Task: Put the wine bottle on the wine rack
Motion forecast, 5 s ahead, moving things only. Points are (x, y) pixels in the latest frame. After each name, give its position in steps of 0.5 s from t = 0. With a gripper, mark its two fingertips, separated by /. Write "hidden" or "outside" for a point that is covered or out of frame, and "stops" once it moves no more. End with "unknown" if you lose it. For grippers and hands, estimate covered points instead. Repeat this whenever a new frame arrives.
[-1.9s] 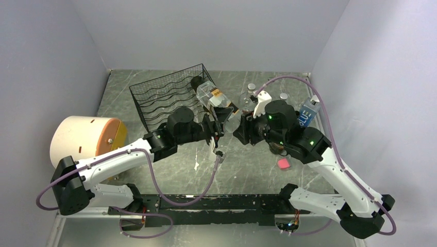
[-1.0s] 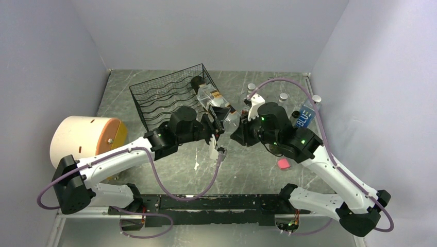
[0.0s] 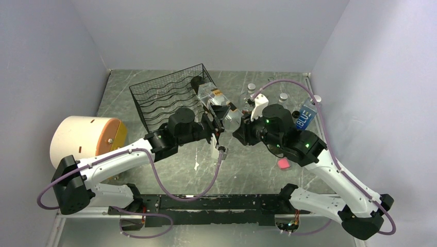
square clear bottle with orange and black label: (219, 104) (217, 103) (216, 102) (220, 101) (225, 103) (214, 122) (200, 139) (193, 136) (188, 134) (184, 129) (177, 118)
robot's left gripper: (230, 108)/(226, 120) (231, 110)/(226, 120) (230, 109)/(225, 121) (228, 104)/(225, 120) (203, 98)/(216, 120) (176, 91)/(200, 99) (167, 95)/(190, 96) (162, 96)/(185, 96) (159, 95)/(183, 95) (161, 96)/(185, 97) (152, 90)/(177, 89)
robot's right gripper: (235, 133)/(240, 130) (229, 135)/(239, 130) (233, 136)/(239, 133) (234, 134)/(239, 131) (236, 132)/(242, 130) (225, 147)/(230, 144) (213, 159)/(217, 156) (204, 157)/(208, 154) (198, 152)/(203, 149) (193, 147)/(198, 144) (179, 137)/(184, 135)

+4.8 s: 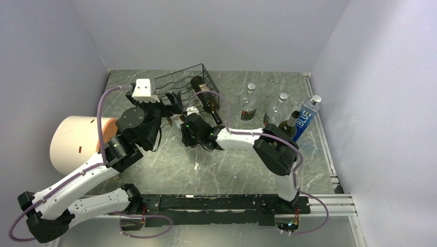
square clear bottle with orange and black label: (179, 121) (172, 112) stops
robot's left gripper: (154, 90)/(179, 90) (149, 91)/(174, 90) (146, 92)/(171, 91) (144, 92)/(170, 91) (134, 87)/(161, 87) (149, 87)/(174, 90) (165, 87)/(188, 93) (174, 89)/(196, 97) (176, 89)/(197, 98) (178, 92)/(199, 100) (180, 93)/(201, 102)
robot's right gripper: (183, 140)/(188, 138) (173, 132)/(179, 131) (171, 130)/(178, 128) (165, 127)/(180, 124) (169, 119)/(186, 114) (226, 93)/(248, 92) (288, 90)/(307, 98) (291, 110)/(306, 116) (291, 115)/(300, 118) (291, 113)/(302, 117) (288, 113)/(295, 115)

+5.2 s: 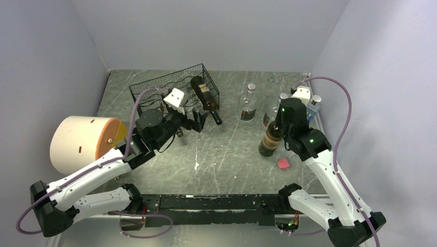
olive-brown wine bottle: (272, 136) (251, 138) (232, 144) (226, 143) (224, 141) (222, 135) (220, 123) (223, 115) (224, 115) (227, 112) (231, 109)
robot's left gripper: (188, 100)/(208, 110) (209, 129)/(221, 144) (221, 134)/(230, 150) (224, 141)/(229, 156) (223, 144)/(226, 159) (221, 127)/(224, 146) (223, 112)/(223, 128) (228, 105)/(225, 118) (231, 107)/(226, 118) stops
robot's right gripper: (281, 114)/(287, 115) (258, 115)/(264, 115) (240, 122)/(244, 121) (234, 123)/(238, 121) (233, 127)/(241, 122) (242, 120)/(253, 113) (244, 133)/(256, 125) (241, 138)/(253, 132) (241, 138)/(250, 134) (241, 140)/(245, 137) (243, 140)/(247, 137)

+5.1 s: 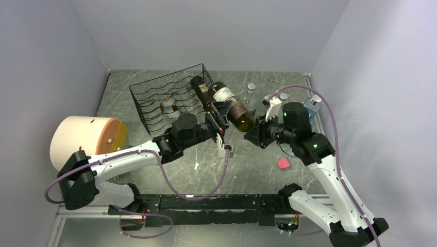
olive-brown wine bottle: (232, 108) (240, 104) (232, 114) (200, 135) (172, 151) (166, 144) (163, 139) (158, 130) (153, 121) (151, 117) (151, 116)
robot's left gripper: (233, 103)/(230, 118) (224, 99)/(228, 119) (193, 87)/(214, 100) (173, 87)/(197, 92) (159, 89)/(184, 93) (152, 91)/(178, 94) (153, 93)/(179, 97) (150, 96)/(176, 100) stops
robot's right gripper: (245, 136)/(250, 133) (248, 131)/(253, 130) (240, 139)/(244, 138) (207, 161)/(211, 158) (185, 171)/(190, 167) (177, 165)/(182, 163) (170, 161)/(176, 158) (162, 148)/(167, 146) (157, 138)/(162, 137) (151, 132)/(159, 130) (149, 131)/(160, 129)

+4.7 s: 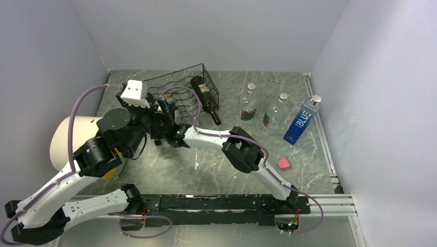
round clear glass bottle: (249, 104) (249, 104) (249, 104) (249, 104) (249, 104) (249, 104) (251, 115) (244, 129) (233, 135) (228, 138) (224, 140)
robot's left gripper: (149, 97)/(174, 100) (148, 92)/(173, 97) (150, 97)/(173, 102) (160, 107)/(182, 112) (180, 107)/(200, 115) (187, 111)/(207, 116) (198, 118)/(216, 121) (210, 122)/(227, 123) (215, 120)/(232, 118) (205, 121)/(222, 118) (204, 124)/(221, 122)
robot's right gripper: (150, 131)/(158, 130) (152, 129)/(165, 127) (181, 124)/(194, 122) (239, 96)/(254, 99) (247, 97)/(261, 99) (246, 92)/(256, 92) (248, 103)/(255, 103) (246, 119)/(254, 120) (242, 129)/(248, 131) (235, 154)/(240, 154) (232, 173)/(238, 171)

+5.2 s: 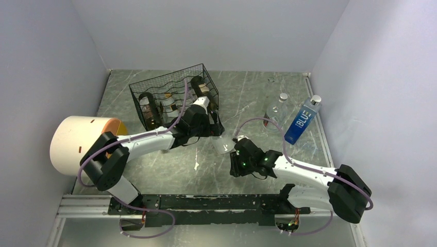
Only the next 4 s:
round clear glass bottle: (223, 141) (221, 139) (220, 138) (220, 137) (222, 137) (226, 139) (220, 130) (199, 96) (197, 79)
robot's left gripper: (207, 129)/(224, 129) (209, 134)/(224, 134) (209, 135)/(224, 134) (213, 137)/(223, 136) (209, 138)/(221, 137) (198, 123)/(213, 122) (179, 115)/(197, 114) (156, 107)/(177, 103) (145, 117)/(166, 114)
robot's right gripper: (232, 173)/(238, 171) (231, 174)/(238, 172) (225, 167)/(233, 164) (223, 162)/(232, 159) (227, 161)/(232, 159) (233, 164)/(239, 162) (231, 160)/(237, 158) (204, 122)/(210, 120) (201, 102)/(207, 101)

